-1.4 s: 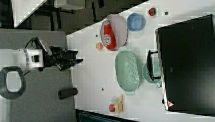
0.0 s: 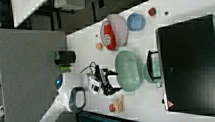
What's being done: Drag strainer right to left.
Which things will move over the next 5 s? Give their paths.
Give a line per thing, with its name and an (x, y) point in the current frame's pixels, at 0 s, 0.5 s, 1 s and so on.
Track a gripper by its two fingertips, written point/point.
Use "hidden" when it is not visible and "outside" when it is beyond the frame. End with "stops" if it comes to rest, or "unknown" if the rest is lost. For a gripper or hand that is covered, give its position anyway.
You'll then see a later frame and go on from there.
green oval strainer: (128, 71) (127, 71) (126, 71) (123, 71) (118, 71) (113, 71) (108, 72) (102, 73) (98, 73) (93, 73) (91, 74)
black robot gripper: (118, 74)/(122, 88) (121, 70)/(124, 83) (123, 65)/(126, 78) (121, 64)/(124, 77) (116, 64)/(118, 77) (111, 65)/(113, 77) (107, 66)/(108, 77) (103, 66)/(104, 77) (98, 66)/(99, 77) (93, 65)/(94, 76) (91, 67)/(92, 78)

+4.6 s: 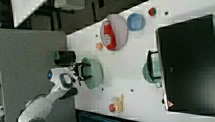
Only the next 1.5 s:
black robot gripper: (91, 65)/(92, 76) (91, 67)/(91, 78) (89, 69)/(89, 80) (86, 71)/(86, 82)

